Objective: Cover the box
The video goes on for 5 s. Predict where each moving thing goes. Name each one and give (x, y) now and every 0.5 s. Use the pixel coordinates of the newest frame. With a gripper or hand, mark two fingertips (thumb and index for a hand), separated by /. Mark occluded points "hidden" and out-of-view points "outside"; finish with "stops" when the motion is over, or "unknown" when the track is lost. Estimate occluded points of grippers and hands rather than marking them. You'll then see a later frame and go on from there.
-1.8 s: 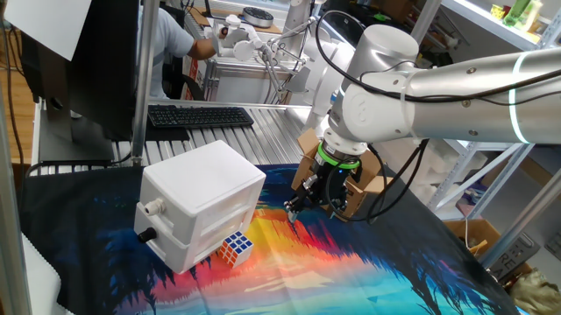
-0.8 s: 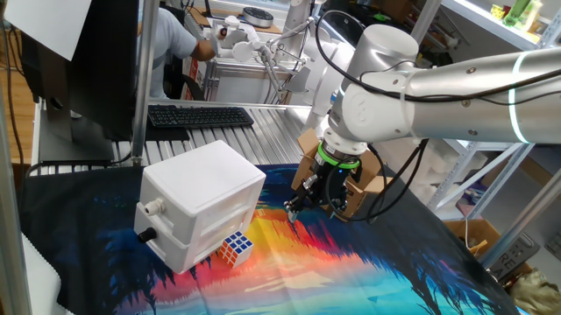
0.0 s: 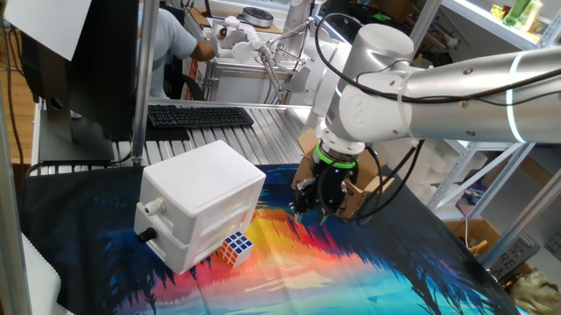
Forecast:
human hand on the right: (219, 37)/(224, 31) (218, 36)/(224, 31) (218, 34)/(224, 28) (220, 30)/(225, 24) (222, 30)/(227, 23) (224, 30)/(230, 23) (223, 34)/(229, 31) (222, 41)/(227, 43) (220, 48)/(225, 55) (221, 49)/(226, 54) (222, 47)/(229, 51)
gripper: (295, 222)/(321, 222) (305, 222)/(308, 223) (304, 209)/(304, 209) (304, 197)/(304, 197) (309, 182)/(309, 182) (312, 184)/(312, 184) (308, 182)/(314, 184) (309, 183)/(316, 185) (312, 184)/(312, 184) (311, 183)/(311, 183) (308, 171)/(308, 171)

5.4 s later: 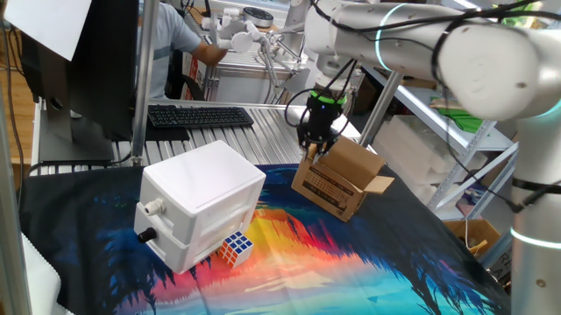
human hand on the right: (224, 44)/(231, 47) (225, 41)/(233, 42) (226, 38)/(234, 39) (226, 36)/(234, 36) (224, 35)/(232, 36) stops
gripper: (306, 158)/(312, 160) (307, 147)/(314, 149) (305, 142)/(317, 148) (305, 135)/(316, 142) (303, 140)/(314, 147) (300, 138)/(311, 144) (302, 140)/(312, 147) (301, 140)/(312, 147) (300, 140)/(311, 147) (296, 139)/(311, 150) (294, 141)/(304, 148)

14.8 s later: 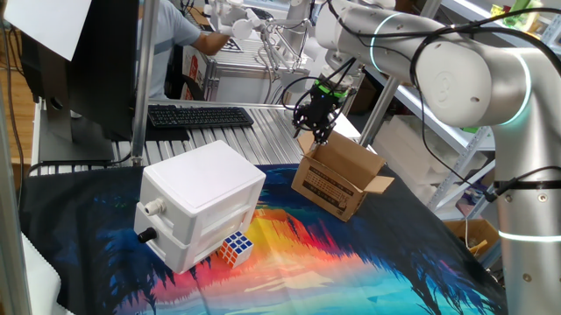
open cardboard box: (340, 178) (340, 178) (340, 178) (340, 178) (344, 181) (346, 185) (356, 199) (360, 205) stops
human hand on the left: outside outside (274, 123)/(280, 136) (299, 144)/(306, 156) (308, 146)/(313, 158) (312, 150)/(315, 162) (314, 164)/(317, 178) (309, 156)/(316, 173) (254, 88)/(264, 96) (197, 64)/(206, 69) (190, 67)/(195, 77)
gripper: (295, 139)/(310, 150) (293, 135)/(312, 150) (296, 139)/(311, 150) (295, 137)/(315, 150) (294, 136)/(315, 149) (295, 138)/(317, 150) (295, 137)/(317, 149) (295, 138)/(317, 150) (301, 134)/(323, 144) (305, 130)/(327, 141) (305, 134)/(326, 146)

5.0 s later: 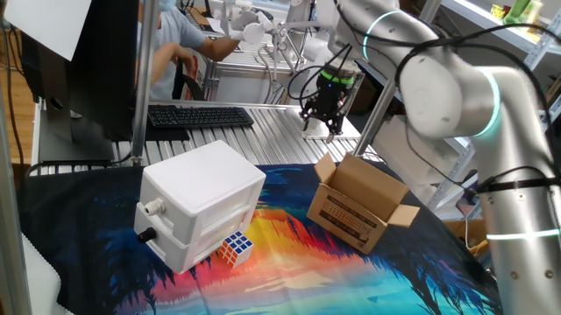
human hand on the left: (190, 67)/(195, 77) (188, 60)/(191, 68) (191, 66)/(195, 76) (186, 89)/(190, 99) outside outside outside outside outside outside outside
gripper: (304, 132)/(326, 143) (307, 133)/(329, 145) (307, 130)/(328, 142) (308, 133)/(329, 145) (308, 134)/(329, 146) (307, 132)/(328, 144) (307, 133)/(329, 146) (306, 132)/(327, 145) (306, 135)/(328, 148) (307, 135)/(329, 148) (309, 142)/(332, 155)

